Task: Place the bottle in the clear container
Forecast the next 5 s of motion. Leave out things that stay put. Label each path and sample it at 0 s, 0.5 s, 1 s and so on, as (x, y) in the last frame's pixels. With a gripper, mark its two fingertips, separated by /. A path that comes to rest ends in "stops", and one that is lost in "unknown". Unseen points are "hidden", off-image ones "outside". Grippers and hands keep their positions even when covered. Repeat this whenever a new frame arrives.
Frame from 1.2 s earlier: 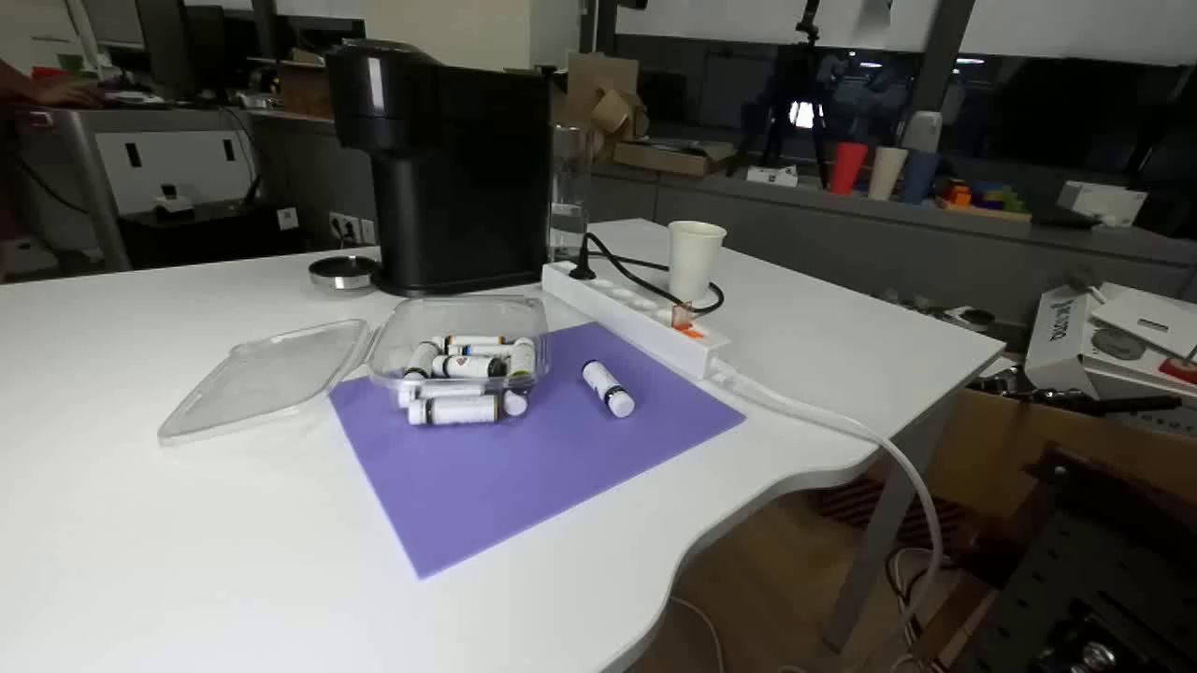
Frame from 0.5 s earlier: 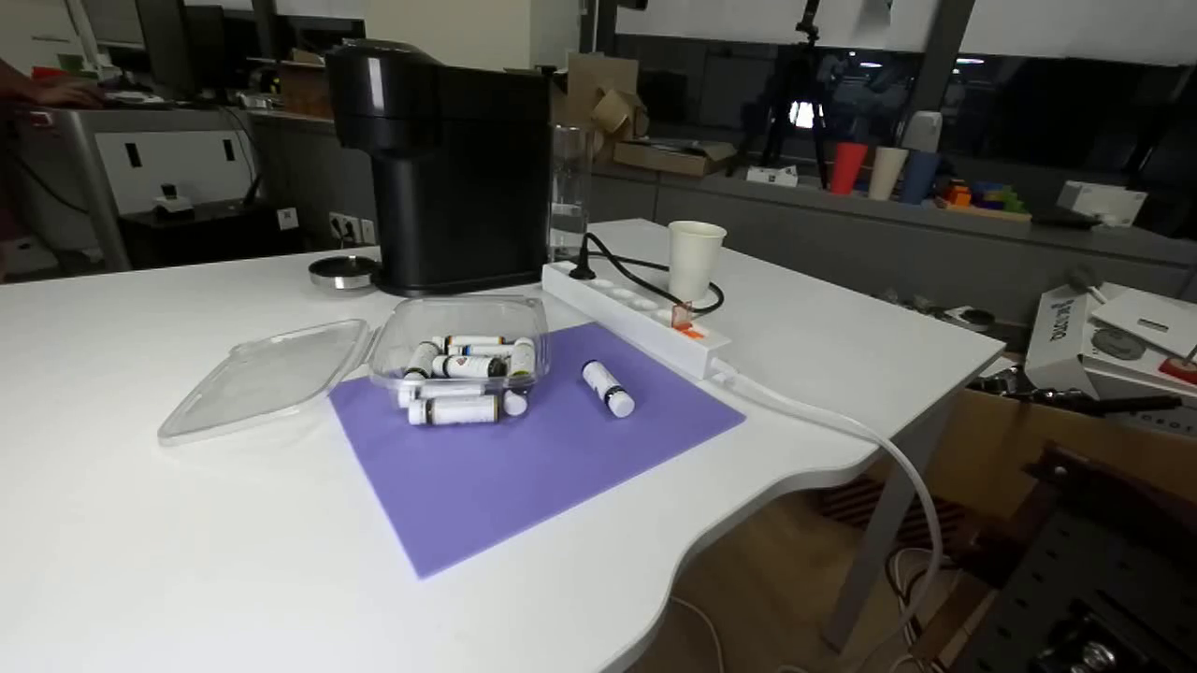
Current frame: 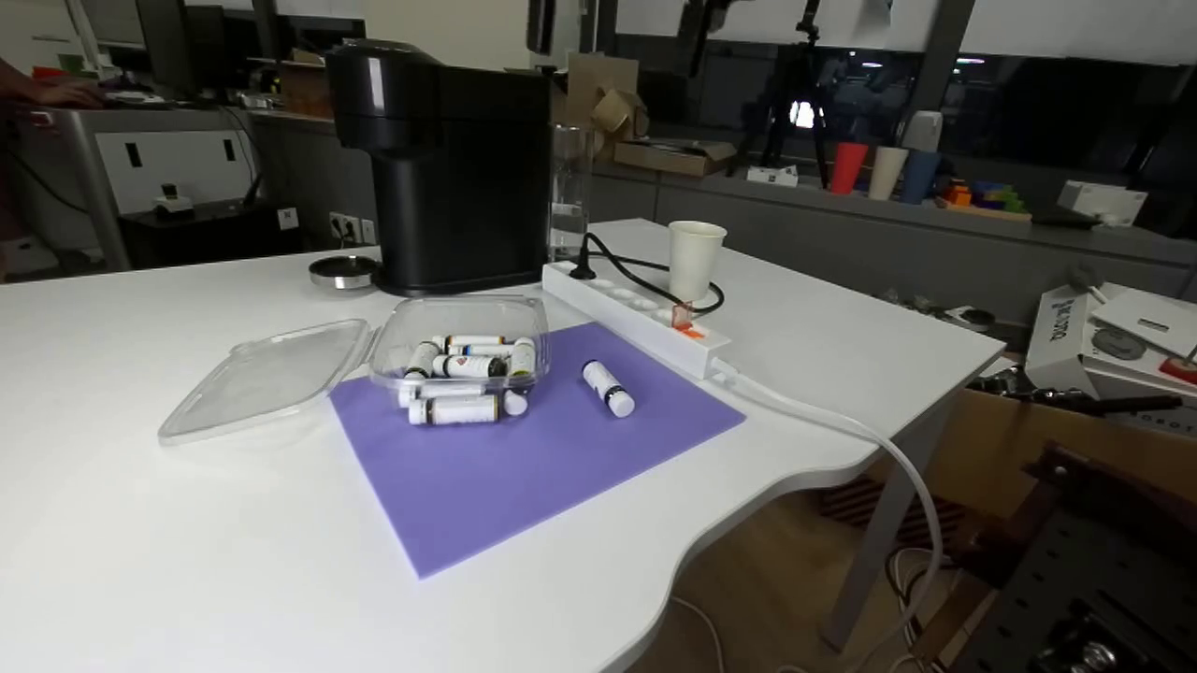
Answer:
small white bottle: (608, 389) (608, 389) (608, 389) (608, 389) (608, 389) (609, 389) (610, 380) (607, 343) (563, 273) (508, 277) (497, 313)
black robot gripper: (537, 50)/(685, 75) (619, 219)/(714, 220) (621, 274)/(706, 265) (617, 320)/(696, 304) (613, 364)/(683, 340) (607, 385)/(657, 366) (602, 392)/(635, 378) (600, 356)/(622, 345) (554, 286)/(579, 277) (496, 288)/(525, 279) (479, 320)/(519, 310)

